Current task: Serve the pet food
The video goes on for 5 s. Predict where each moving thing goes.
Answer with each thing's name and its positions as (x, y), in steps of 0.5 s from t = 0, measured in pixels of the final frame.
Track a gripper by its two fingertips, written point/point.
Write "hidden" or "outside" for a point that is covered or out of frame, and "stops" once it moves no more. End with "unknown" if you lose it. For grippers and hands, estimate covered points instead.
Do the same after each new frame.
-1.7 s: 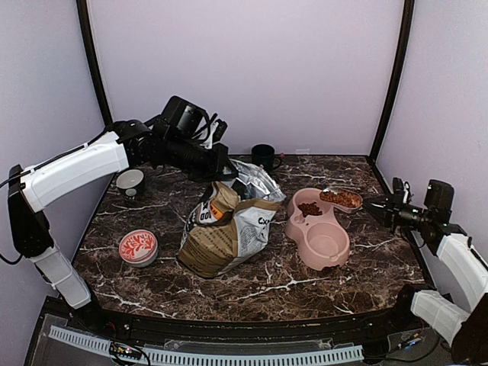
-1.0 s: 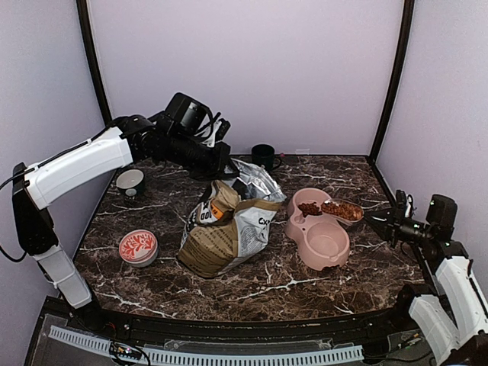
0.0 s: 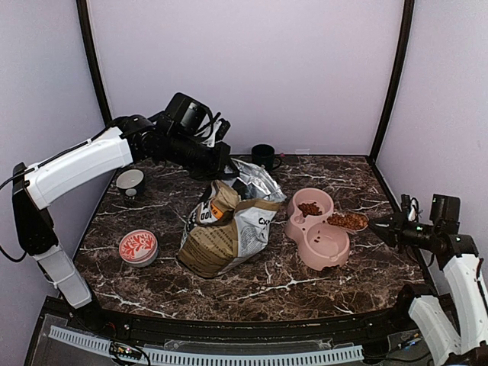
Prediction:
metal scoop: (352, 222) (355, 226) (356, 229) (357, 231) (357, 234) (356, 235) (353, 236) (350, 224) (334, 188) (294, 172) (260, 178)
robot's right gripper: (370, 223)/(371, 225) (372, 226)/(373, 228) (373, 226)/(375, 229) (373, 230)/(374, 232) (372, 231)/(374, 233) (370, 231)/(372, 233) (366, 232)/(368, 233) (364, 221)/(366, 223) (354, 182)/(355, 184) (315, 167)/(316, 168) (278, 169)/(280, 169)

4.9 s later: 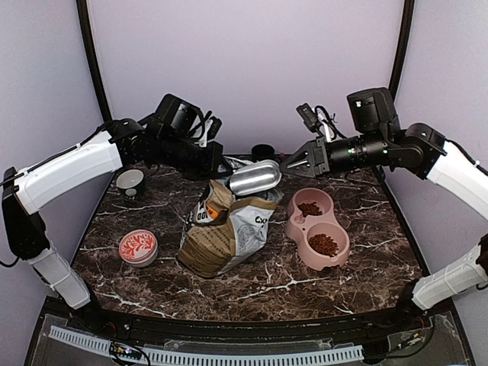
metal scoop: (261, 176) (255, 189) (249, 201) (242, 214) (237, 220) (235, 222) (235, 223) (240, 220) (245, 216) (260, 206) (266, 190)
robot's left gripper: (230, 172)/(230, 172) (229, 172)/(229, 172) (229, 173)/(229, 173) (229, 178)/(230, 178) (231, 182)/(231, 182) (232, 184)/(232, 184) (235, 187)/(235, 187) (235, 185)/(235, 185) (235, 184)/(235, 184) (232, 181)/(233, 181) (235, 179)/(235, 179)
robot's right gripper: (281, 169)/(283, 170) (270, 171)/(273, 171) (269, 188)/(272, 188) (258, 206)/(261, 205) (248, 217)/(250, 217) (245, 223)/(247, 222) (247, 225)/(249, 225) (257, 221)/(258, 222) (263, 215)/(264, 217) (277, 203)/(278, 204) (287, 185)/(288, 187)

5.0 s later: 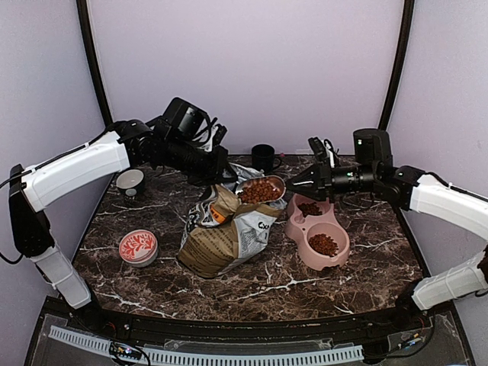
metal scoop: (267, 189) (273, 185) (275, 187) (272, 193) (271, 185) (278, 176) (299, 165) (320, 163) (334, 184) (341, 204) (347, 217)
robot's right gripper: (287, 185)/(288, 187) (293, 173)/(294, 175) (298, 180)/(299, 182) (293, 190)/(294, 192) (294, 184)/(294, 187) (301, 176)/(301, 179) (321, 167)/(321, 170) (344, 164)/(344, 167) (353, 187)/(354, 190) (360, 206)/(360, 208) (364, 218)/(364, 220)

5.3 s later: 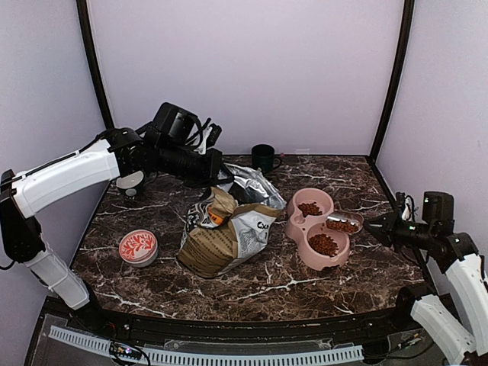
metal scoop: (349, 223) (352, 224) (355, 225) (356, 226) (354, 232) (351, 239) (350, 241) (354, 224) (361, 201) (372, 188) (368, 196)
robot's right gripper: (365, 223)/(366, 225) (370, 223)/(372, 225) (371, 224)/(372, 226) (371, 225)/(372, 227) (369, 230)/(371, 232) (365, 237)/(367, 238) (361, 234)/(364, 236) (360, 233)/(362, 234) (364, 206)/(366, 208) (383, 187)/(385, 190) (377, 198)/(378, 201)

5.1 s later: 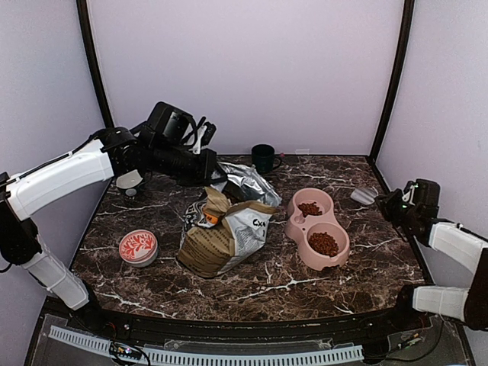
metal scoop: (368, 197) (358, 213) (354, 218) (357, 221) (352, 224) (355, 222) (359, 224) stops
robot's right gripper: (377, 198)/(378, 201) (368, 213)/(369, 215) (365, 218)/(366, 221) (361, 228)/(365, 236) (357, 229)/(368, 246) (356, 229)/(373, 247) (358, 207)/(377, 226) (322, 192)/(343, 204) (268, 173)/(285, 174) (251, 180)/(262, 178) (248, 178)/(254, 176)

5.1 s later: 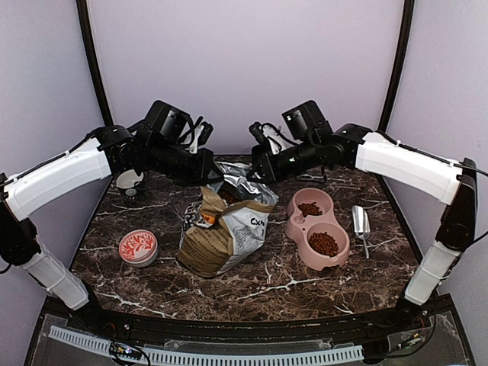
pet food bag: (226, 221) (228, 221) (234, 223) (238, 223) (239, 220) (239, 219) (239, 218) (239, 218) (247, 230) (246, 234) (245, 236)
robot's left gripper: (222, 179)/(222, 179) (218, 180)/(224, 180) (186, 163)/(214, 164) (180, 166)/(197, 182) (193, 191)/(205, 217) (212, 205)/(226, 228) (217, 205)/(228, 221) (226, 213)/(227, 214) (208, 218)/(208, 219) (198, 226)/(199, 227) (197, 232)/(197, 233)
robot's right gripper: (248, 179)/(248, 179) (250, 180)/(251, 180) (268, 181)/(269, 182) (280, 180)/(281, 180) (278, 170)/(279, 170) (276, 167)/(276, 167) (275, 166)/(275, 166) (274, 166)/(275, 166) (292, 184)/(292, 184) (313, 159)/(331, 156) (307, 187)/(327, 158)

